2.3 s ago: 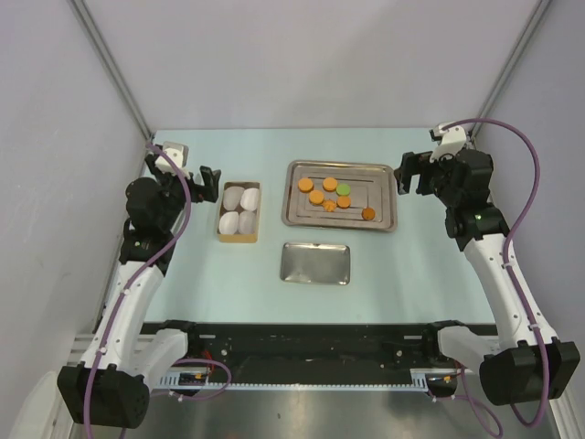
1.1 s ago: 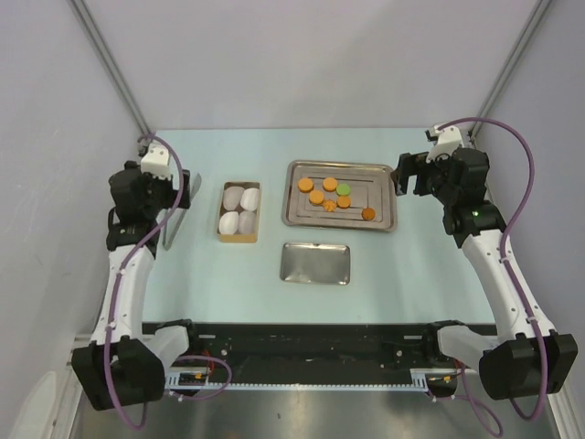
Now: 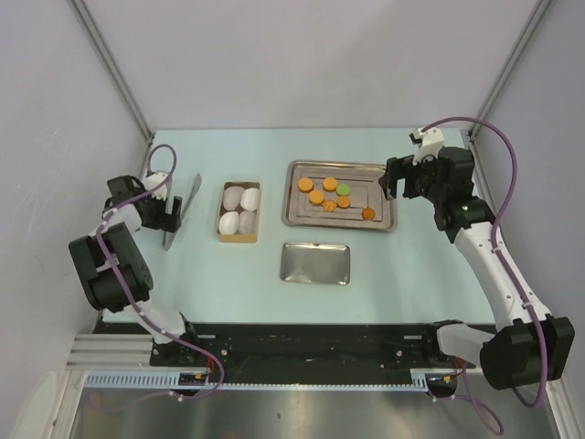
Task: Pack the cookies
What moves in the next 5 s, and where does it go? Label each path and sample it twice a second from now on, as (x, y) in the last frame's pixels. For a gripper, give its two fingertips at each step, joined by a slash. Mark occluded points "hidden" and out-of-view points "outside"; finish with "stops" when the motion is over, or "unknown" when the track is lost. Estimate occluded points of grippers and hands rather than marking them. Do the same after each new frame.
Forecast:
metal tongs: (177, 209) (177, 209) (178, 209) (179, 207) (180, 198) (192, 184) (242, 178) (258, 180) (271, 180) (279, 182) (283, 187)
robot's left gripper: (154, 217)/(180, 224) (160, 213)/(184, 221) (166, 208)/(189, 218) (172, 212)/(184, 217) (170, 196)/(182, 199) (183, 185)/(195, 190) (234, 179)/(244, 187) (261, 183)/(270, 192) (267, 173)/(279, 184) (273, 178)/(284, 188) (276, 183)/(286, 192)

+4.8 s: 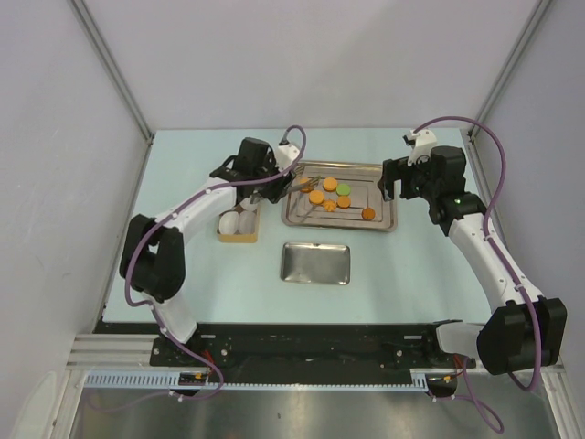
metal tongs: (283, 186) (283, 188) (284, 188) (284, 188) (283, 190) (281, 192) (280, 194) (277, 192) (274, 186) (258, 184) (231, 187)
round orange cookie: (305, 185) (305, 185) (306, 185) (306, 185) (306, 185) (305, 185) (304, 186) (299, 185) (300, 175) (283, 169) (250, 166)
robot's left gripper: (276, 183)/(286, 193) (275, 184)/(285, 193) (275, 183)/(284, 192) (275, 182)/(285, 192) (276, 184)/(285, 193) (275, 190)/(283, 198) (275, 191)/(281, 198) (274, 186)/(280, 192) (273, 180)/(279, 186) (265, 177)/(271, 183) (232, 181)/(238, 185)

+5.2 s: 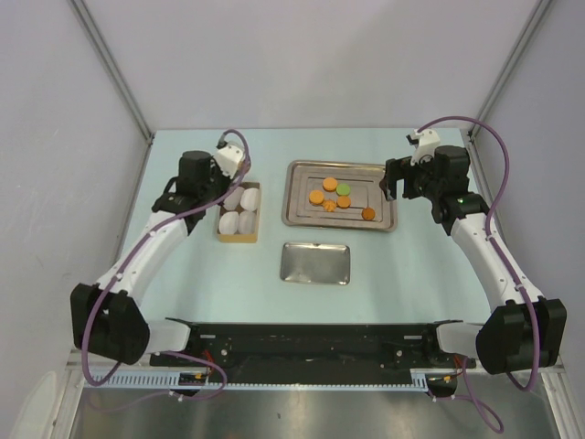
metal tongs: (223, 187) (217, 199) (217, 207) (217, 207) (217, 208) (217, 208) (217, 207) (213, 206) (196, 208) (190, 215) (196, 218)
round orange cookie: (240, 166) hidden (233, 192) (233, 193) (233, 194) (233, 195) stops
robot's left gripper: (219, 182)/(226, 186) (211, 198)/(218, 202) (210, 203)/(217, 207) (208, 202)/(215, 206) (208, 203)/(216, 207) (208, 203)/(217, 208) (207, 203)/(217, 209) (205, 200)/(216, 206) (189, 196)/(201, 201) (178, 210)/(190, 214) (187, 219)/(198, 223)

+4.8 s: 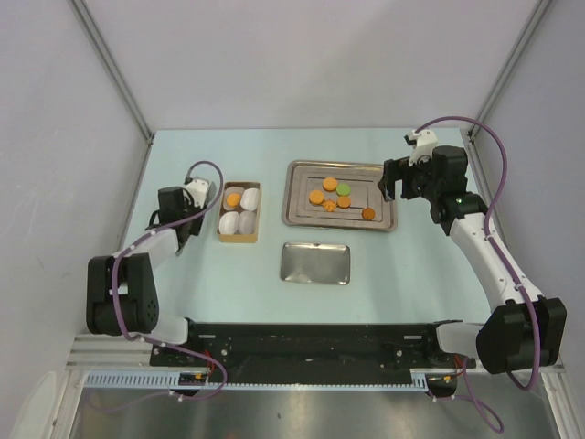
metal tongs: (194, 218) (196, 218) (196, 218) (196, 219) (196, 219) (196, 219) (195, 217) (192, 209) (190, 198) (208, 188) (246, 189)
robot's left gripper: (185, 218)/(196, 222) (189, 217)/(201, 221) (187, 220)/(202, 226) (185, 222)/(200, 229) (182, 226)/(200, 234) (184, 226)/(199, 233) (186, 228)/(196, 232) (180, 212)/(193, 218) (179, 203)/(191, 207) (200, 193)/(212, 198) (236, 194)/(246, 200)

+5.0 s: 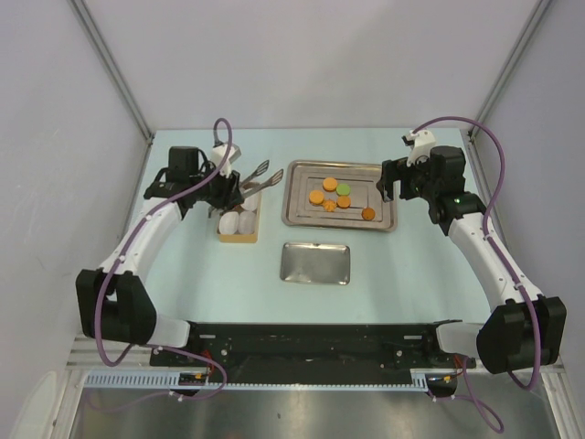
metal tongs: (245, 188) (278, 192) (296, 200) (314, 205) (314, 206) (315, 206) (315, 206) (315, 207) (315, 207) (315, 205) (314, 199)
robot's left gripper: (234, 194)/(244, 200) (265, 196)/(274, 203) (284, 199)/(293, 207) (302, 206)/(309, 214) (304, 208)/(311, 215) (304, 208)/(312, 216) (305, 207)/(312, 214) (305, 209)/(311, 215) (305, 210)/(310, 215) (305, 208)/(310, 213) (305, 201)/(310, 206)

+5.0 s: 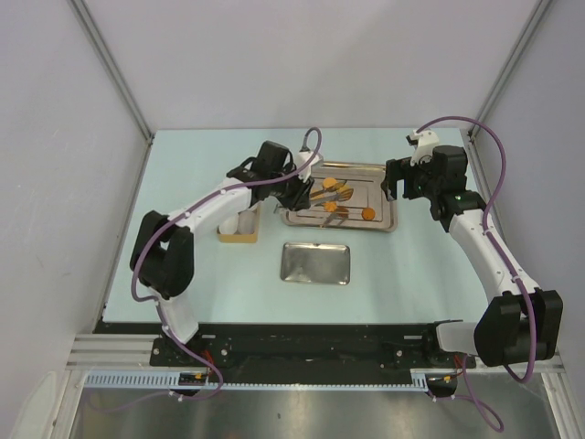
metal tongs: (314, 198) (281, 179) (234, 187) (226, 199) (224, 206) (224, 209) (224, 209) (232, 205) (267, 201) (294, 193) (311, 185)
round orange cookie: (345, 192) (310, 165) (260, 169) (251, 181) (248, 190) (249, 197) (251, 201) (251, 201) hidden hidden (251, 201)
robot's left gripper: (305, 200)/(310, 205) (270, 183)/(276, 187) (223, 194)/(230, 197) (214, 208)/(221, 211) (213, 214)/(219, 216) (213, 216)/(222, 219) (212, 215)/(223, 219) (214, 208)/(225, 213) (257, 206)/(266, 214) (285, 195)/(293, 203) (302, 187)/(310, 195)

